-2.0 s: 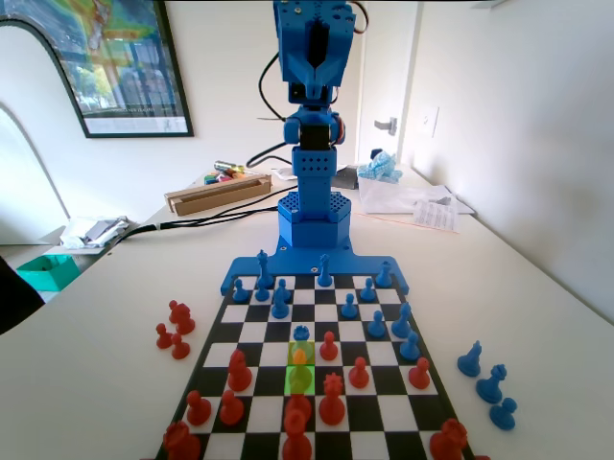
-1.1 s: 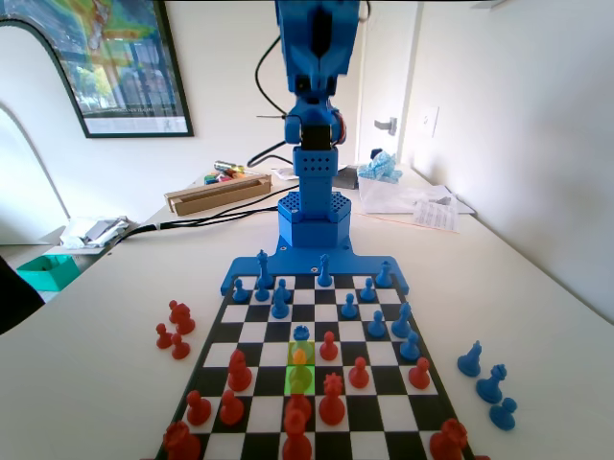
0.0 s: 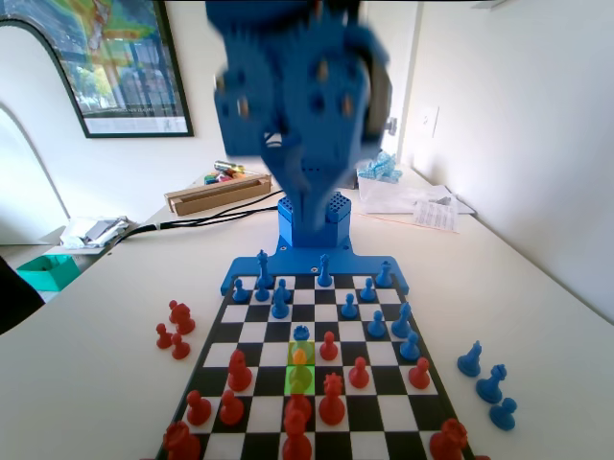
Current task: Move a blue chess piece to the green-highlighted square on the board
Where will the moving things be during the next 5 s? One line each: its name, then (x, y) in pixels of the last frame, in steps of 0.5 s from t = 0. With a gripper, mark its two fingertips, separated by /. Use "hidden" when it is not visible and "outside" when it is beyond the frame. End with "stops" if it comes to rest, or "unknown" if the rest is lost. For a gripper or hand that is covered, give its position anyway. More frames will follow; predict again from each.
red chess piece: (299, 372) (299, 372) (299, 372) (299, 372) (299, 372) (299, 372) (299, 372) (299, 372) (299, 372) (286, 366) (254, 353)
gripper: (321, 273)/(318, 276) (310, 329)/(303, 342) (305, 346)/(301, 358) (277, 356)/(272, 371) (303, 368)/(301, 382) (307, 366)/(306, 382) (308, 365)/(308, 379) (304, 376)/(303, 392) (305, 379)/(304, 394) (304, 378)/(304, 381) (284, 370)/(283, 373)

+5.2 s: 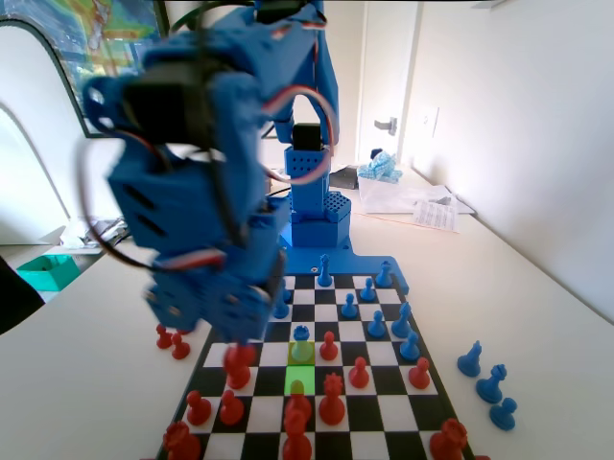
red chess piece: (241, 348) (175, 321) (149, 333) (147, 354) (155, 356) stops
gripper: (252, 356)/(251, 359) (202, 334)/(200, 337) (151, 341)/(148, 344) (160, 367)/(158, 370) (168, 366)/(161, 373) (165, 337)/(154, 350) (217, 330)/(207, 344) (309, 343)/(307, 354) (309, 340)/(308, 350) (299, 348)/(298, 358) (309, 356)/(309, 366)

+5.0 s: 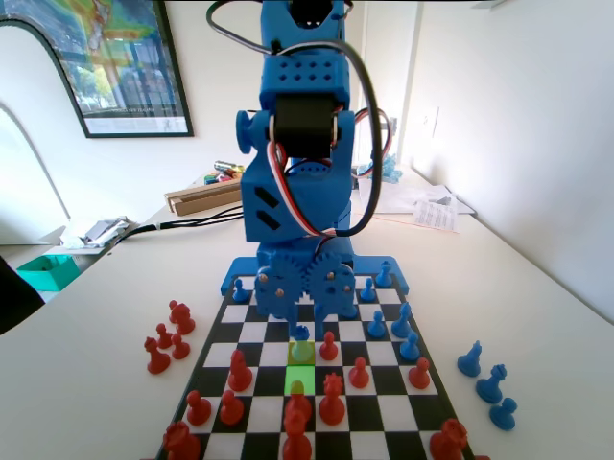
blue chess piece: (301, 344) (300, 345) (300, 345) (300, 345) (300, 345) (300, 345) (301, 345) (300, 334) (298, 354) (298, 368) (300, 371)
gripper: (309, 356)/(309, 366) (305, 362)/(305, 373) (310, 359)/(311, 375) (310, 336)/(310, 351) (305, 354)/(305, 371) (305, 363)/(305, 379) (305, 363)/(306, 375) (305, 352)/(306, 357) (300, 366)/(299, 372) (307, 391)/(307, 397) (306, 384)/(306, 390)

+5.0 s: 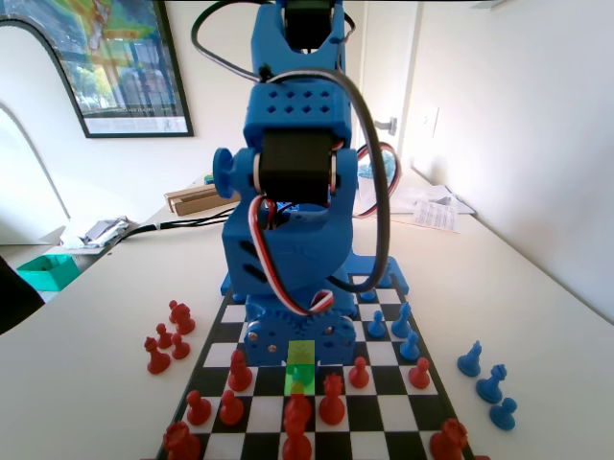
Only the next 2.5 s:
gripper: (306, 384)/(306, 390) (304, 390)/(304, 404) (307, 351)/(307, 371) (302, 260)/(302, 263) (316, 136)/(316, 136) (317, 139)/(317, 139)

